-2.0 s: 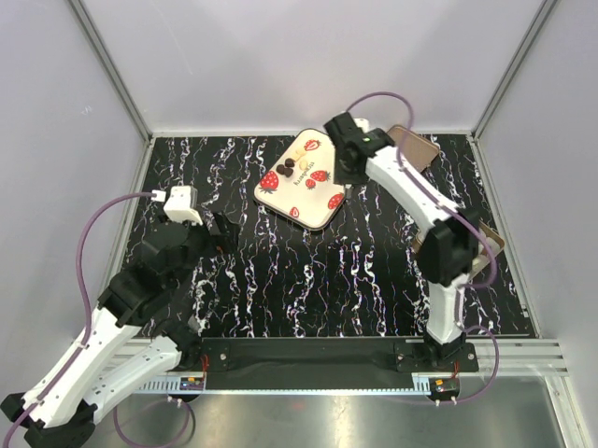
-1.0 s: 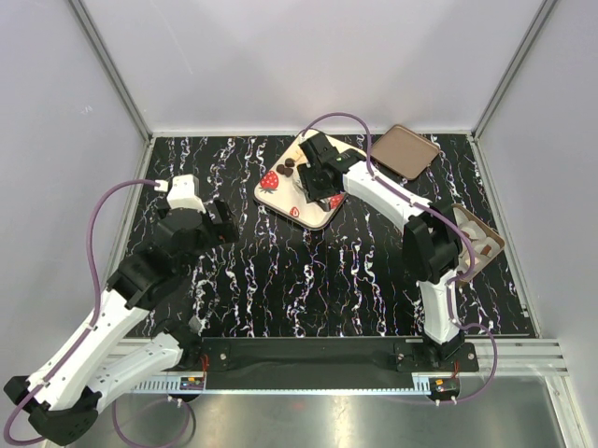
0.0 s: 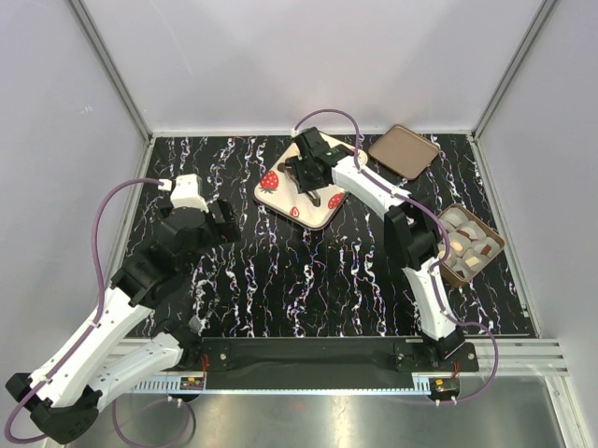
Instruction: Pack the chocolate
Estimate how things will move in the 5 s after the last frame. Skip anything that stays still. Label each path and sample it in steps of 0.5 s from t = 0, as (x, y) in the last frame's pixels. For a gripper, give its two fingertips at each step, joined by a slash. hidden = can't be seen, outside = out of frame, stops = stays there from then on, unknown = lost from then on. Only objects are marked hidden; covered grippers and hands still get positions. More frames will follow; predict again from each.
dark round chocolate: (289, 173) (314, 179) (383, 203) (441, 225) (449, 230) (451, 230) (453, 228) (457, 222) stops
metal tongs: (303, 186) (326, 188) (390, 199) (445, 209) (454, 218) (456, 218) (457, 216) (453, 208) (411, 209) (366, 254) (359, 268)
robot's left gripper: (202, 221)/(238, 216) (202, 221)/(238, 217) (205, 222)/(241, 218) (220, 225)/(253, 224) (225, 227)/(258, 227) (226, 227)/(259, 227) (226, 227)/(259, 227) (226, 227)/(259, 227) (228, 228)/(260, 227) stops
robot's right gripper: (300, 191)/(312, 188) (306, 192)/(316, 190) (352, 194)/(363, 194) (439, 214)/(450, 219) (447, 228)/(457, 233) (450, 225)/(461, 231) (449, 222)/(463, 229) (452, 206)/(465, 213) (390, 216)/(403, 220) (356, 255)/(372, 259) (343, 278)/(362, 281)

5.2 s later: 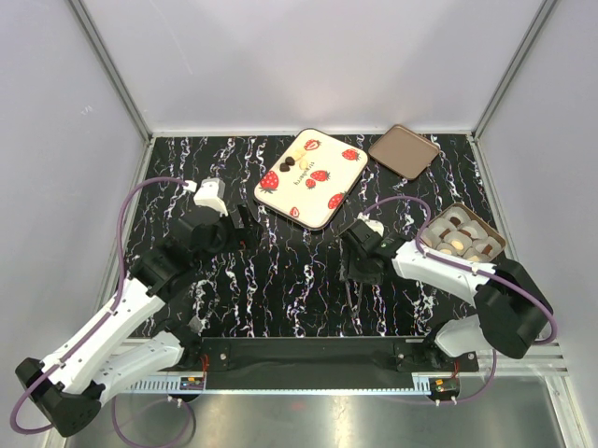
brown square tin lid: (404, 151) (404, 151) (404, 151) (404, 151) (404, 151) (404, 151) (404, 149) (407, 141) (409, 133) (405, 126) (366, 140)
robot's left gripper: (231, 230)/(263, 227) (231, 230)/(263, 227) (231, 229)/(263, 227) (230, 228)/(263, 227) (237, 228)/(268, 228) (239, 229)/(270, 229) (242, 231)/(273, 231) (242, 227)/(274, 228) (244, 206)/(277, 206) (247, 175)/(282, 174) (267, 145)/(294, 142)
robot's right gripper: (344, 279)/(364, 282) (345, 282)/(369, 285) (343, 274)/(375, 277) (385, 171)/(404, 180) (423, 160)/(432, 168) (416, 164)/(425, 172) (415, 162)/(425, 170) (416, 171)/(423, 176) (420, 173)/(420, 173) (434, 144)/(434, 144) (387, 173)/(387, 173)

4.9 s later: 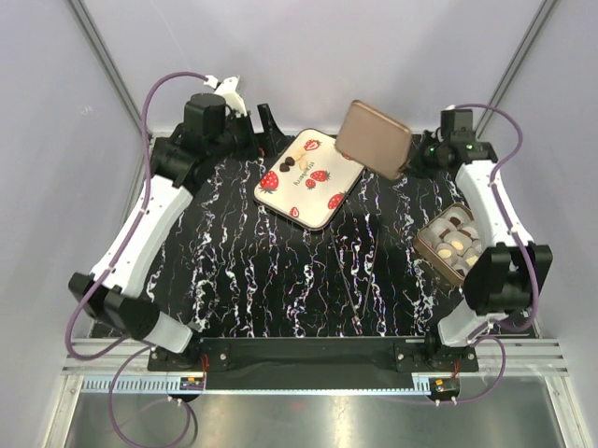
brown square tin lid: (374, 140) (334, 141) (332, 145) (319, 152) (314, 158) (314, 173) (317, 171) (314, 176) (319, 179) (356, 180) (427, 195)
robot's left gripper: (259, 145)/(289, 142) (290, 161)/(312, 157) (258, 147)/(278, 136) (275, 150)/(289, 140) (286, 155)/(288, 153) (288, 166)/(289, 164) (289, 164)/(290, 162) (288, 169)/(289, 167) (282, 154)/(289, 142) (277, 139)/(286, 120) (327, 167)/(343, 161)
robot's right gripper: (401, 169)/(401, 169) (364, 176)/(364, 176) (365, 176)/(365, 176) (353, 182)/(353, 182) (348, 179)/(353, 181) (331, 177)/(360, 163) (296, 215)/(309, 188) (296, 195)/(297, 192) (298, 191)/(301, 188) (339, 191)/(344, 189) (432, 178)/(435, 180)

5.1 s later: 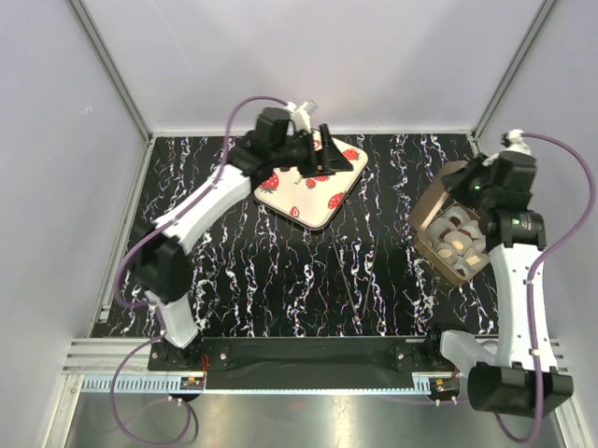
dark round chocolate: (455, 221) (455, 221) hidden (455, 221) (455, 221) (455, 221) (450, 217) (441, 209) (427, 197) hidden hidden
brown square tin lid: (437, 197) (455, 195) (485, 193) (498, 189) (498, 182) (498, 176) (497, 175) (494, 175) (475, 181) (442, 178) (434, 181)
square tin of chocolates in paper cups: (460, 244) (460, 244) (460, 244) (460, 244) (460, 244) (460, 244) (454, 239) (445, 231) (433, 218) stops
robot's left gripper: (335, 171)/(351, 166) (374, 186)/(386, 183) (383, 200)/(396, 200) (404, 220)/(416, 228) (416, 224)/(427, 232) (417, 224)/(426, 230) (419, 225)/(422, 227) (405, 214)/(407, 214) (383, 208)/(400, 213) (367, 157)/(383, 155) (393, 181)/(406, 182)
robot's right gripper: (442, 179)/(445, 181) (465, 182)/(467, 184) (502, 179)/(505, 182) (523, 163)/(526, 167) (511, 164)/(514, 168) (511, 162)/(513, 165) (512, 160)/(515, 163) (507, 163)/(510, 166) (491, 165)/(494, 168) (459, 163)/(461, 165) (452, 167)/(453, 168)

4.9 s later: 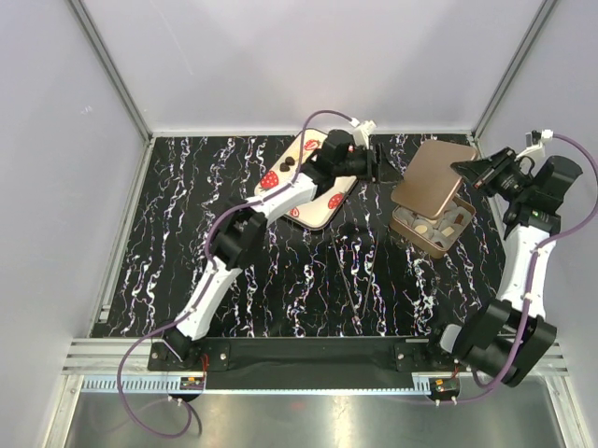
brown square tin lid: (434, 179) (435, 189) (436, 200) (439, 192) (434, 193) (431, 201) (405, 197) (397, 195) stops
robot's left gripper: (390, 176)/(402, 176) (398, 191)/(408, 191) (405, 197)/(414, 198) (394, 196)/(406, 198) (390, 188)/(402, 189) (393, 190)/(405, 191) (394, 198)/(406, 200) stops
robot's right gripper: (453, 165)/(454, 167) (455, 175)/(456, 177) (457, 185)/(457, 187) (461, 177)/(461, 179) (457, 180)/(457, 182) (457, 193)/(458, 196) (462, 202)/(463, 207) (446, 195)/(450, 206) (429, 193)/(434, 205) (421, 199)/(426, 210) (420, 201)/(421, 203)

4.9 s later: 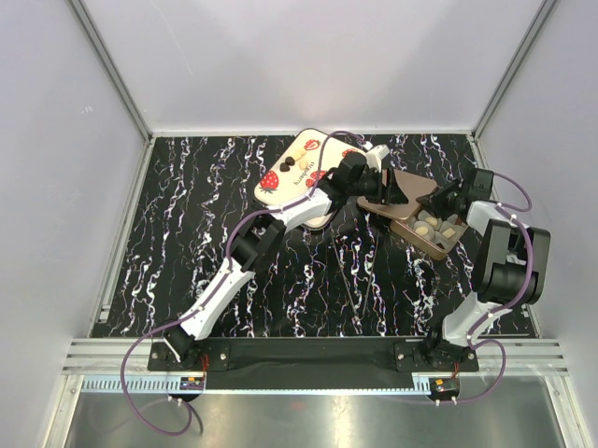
brown square tin lid: (397, 194) (404, 191) (419, 190) (427, 200) (435, 210) (439, 215) (442, 216) (445, 217) (448, 218) (452, 220) (454, 220)
square tin of chocolates in paper cups: (431, 219) (431, 219) (431, 219) (432, 222) (433, 225) (434, 225) (440, 228) (445, 230) (447, 230) (450, 230) (452, 231)
robot's left gripper: (396, 199)/(408, 200) (387, 195)/(400, 197) (383, 190)/(397, 192) (396, 203)/(410, 205) (394, 204)/(409, 207) (394, 205)/(408, 208) (402, 208)/(416, 212) stops
robot's right gripper: (419, 200)/(421, 204) (426, 198)/(426, 198) (444, 197)/(444, 197) (457, 213)/(457, 214) (460, 221)/(461, 224) (465, 228)/(467, 235) (467, 227)/(472, 238) (470, 228)/(474, 237) (474, 229)/(478, 237) (480, 230)/(484, 239) (484, 234)/(488, 242)

